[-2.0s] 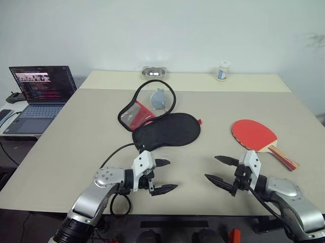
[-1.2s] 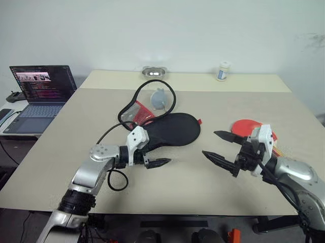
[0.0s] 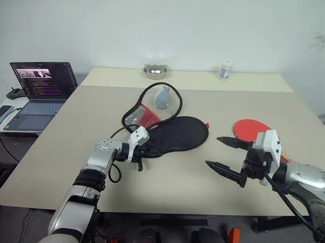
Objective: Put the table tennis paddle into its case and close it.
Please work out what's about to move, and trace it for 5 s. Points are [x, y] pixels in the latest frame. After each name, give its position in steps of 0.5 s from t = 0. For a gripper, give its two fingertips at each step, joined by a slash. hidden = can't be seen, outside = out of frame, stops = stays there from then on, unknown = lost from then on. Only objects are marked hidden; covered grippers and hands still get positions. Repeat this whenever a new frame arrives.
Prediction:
red and black paddle case: [164, 121] [181, 124] [184, 125] [183, 124] [183, 124] [183, 123] [186, 131] [192, 139] stops
blue and white plush zipper charm: [162, 99] [169, 104] [167, 104] [165, 104] [165, 104] [165, 104] [165, 106] [168, 114] stops
left gripper: [161, 153]/[162, 155] [196, 150]/[197, 152] [204, 155]/[205, 157] [176, 140]/[182, 154] [162, 137]/[166, 156] [164, 136]/[168, 155] [168, 134]/[171, 151] [168, 141]/[172, 160] [171, 142]/[175, 161] [183, 135]/[188, 154] [187, 134]/[192, 154]
right gripper: [216, 138]/[205, 161] [231, 143]/[221, 169] [234, 142]/[223, 166] [220, 142]/[211, 156] [200, 147]/[196, 150] [191, 146]/[187, 149] [212, 150]/[209, 152] [224, 153]/[222, 155] [242, 145]/[231, 153] [281, 140]/[265, 148] [279, 141]/[263, 147]

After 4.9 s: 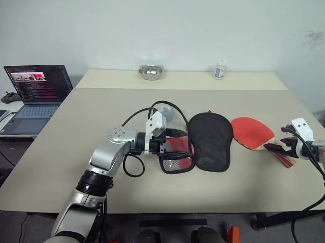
red and black paddle case: [192, 139] [192, 139] [192, 139] [192, 139] [190, 139] [188, 139] [188, 139] [188, 139] [188, 139] [190, 139] [203, 139]
red table tennis paddle: [258, 139] [258, 139] [264, 133] [259, 125] [237, 128] [216, 132] [209, 133] [208, 135] [208, 137] [209, 137] [213, 137]
left gripper: [188, 134]/[192, 154] [184, 134]/[188, 154] [183, 135]/[187, 154] [179, 133]/[184, 152] [176, 128]/[182, 147] [173, 123]/[179, 142] [172, 122]/[178, 141] [172, 123]/[178, 142] [163, 126]/[169, 143] [147, 135]/[152, 146] [174, 132]/[175, 137]
right gripper: [280, 140]/[263, 146] [275, 146]/[261, 153] [277, 144]/[268, 147] [269, 139]/[263, 141] [245, 144]/[239, 146] [221, 148]/[215, 150] [215, 150]/[208, 152] [215, 152]/[206, 156] [217, 140]/[203, 149] [232, 125]/[217, 144] [249, 135]/[237, 155]

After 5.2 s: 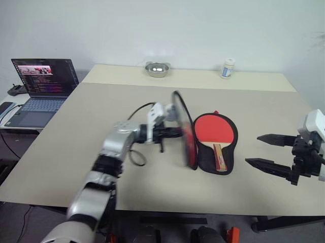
red and black paddle case: [208, 139] [212, 141] [212, 141] [211, 141] [203, 140] [183, 144] [187, 159] [193, 167] [196, 169] stops
red table tennis paddle: [215, 137] [212, 137] [212, 137] [211, 137] [202, 137] [183, 141] [186, 154] [192, 161] [195, 163] stops
blue and white plush zipper charm: [172, 112] [169, 112] [169, 112] [168, 112] [163, 113] [152, 115] [151, 121] [155, 128] stops
left gripper: [184, 131]/[184, 133] [211, 125]/[211, 127] [183, 131]/[183, 133] [182, 131]/[182, 133] [174, 138]/[174, 140] [162, 158]/[161, 160] [162, 165]/[162, 167] [162, 168]/[162, 170] [164, 167]/[163, 169] [165, 165]/[165, 167] [160, 149]/[162, 154]
right gripper: [256, 138]/[245, 159] [252, 136]/[238, 152] [245, 141]/[227, 145] [232, 144]/[218, 148] [214, 147]/[210, 148] [195, 150]/[192, 152] [198, 166]/[195, 168] [207, 174]/[204, 176] [213, 177]/[208, 181] [220, 173]/[207, 186] [194, 142]/[182, 156]

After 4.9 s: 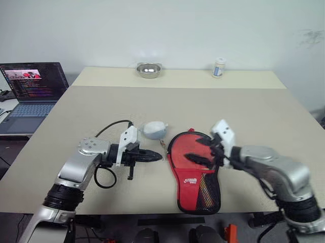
blue and white plush zipper charm: [155, 130] [155, 130] [157, 132] [158, 133] [158, 133] [162, 130] [176, 114] hidden [226, 121] [220, 133] [218, 131]
left gripper: [162, 156]/[162, 158] [149, 123]/[159, 139] [153, 124]/[161, 138] [157, 127]/[163, 137] [160, 129]/[163, 135] [162, 129]/[164, 131] [179, 111]/[180, 114] [222, 113]/[222, 116] [226, 120]/[227, 123] [221, 133]/[222, 140] [197, 101]/[208, 115]
right gripper: [196, 140]/[184, 155] [188, 149]/[176, 162] [189, 147]/[176, 161] [190, 147]/[177, 161] [189, 148]/[176, 161] [190, 148]/[177, 162] [189, 149]/[177, 164] [187, 154]/[174, 169] [186, 155]/[174, 170] [185, 154]/[173, 170] [192, 153]/[179, 167]

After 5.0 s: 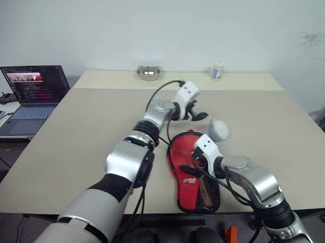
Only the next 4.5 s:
red and black paddle case: [196, 171] [196, 171] [196, 171] [196, 171] [196, 171] [202, 173] [204, 175] stops
red table tennis paddle: [195, 164] [195, 164] [195, 164] [195, 164] [195, 164] [201, 166] [204, 168] stops
blue and white plush zipper charm: [218, 131] [221, 134] [221, 134] [221, 134] [222, 135] [235, 157] [242, 197] [242, 224] [238, 231] [228, 236]
left gripper: [197, 101]/[208, 115] [190, 125]/[195, 140] [196, 142]/[200, 160] [197, 143]/[201, 160] [198, 143]/[202, 160] [202, 144]/[207, 162] [205, 146]/[209, 164] [206, 147]/[210, 165] stops
right gripper: [192, 153]/[179, 167] [211, 140]/[197, 156] [232, 127]/[216, 140] [220, 128]/[209, 136] [220, 131]/[216, 135] [236, 153]/[232, 157] [245, 194]/[241, 201] [246, 223]/[241, 233] [245, 229]/[240, 240] [241, 201]/[237, 231]

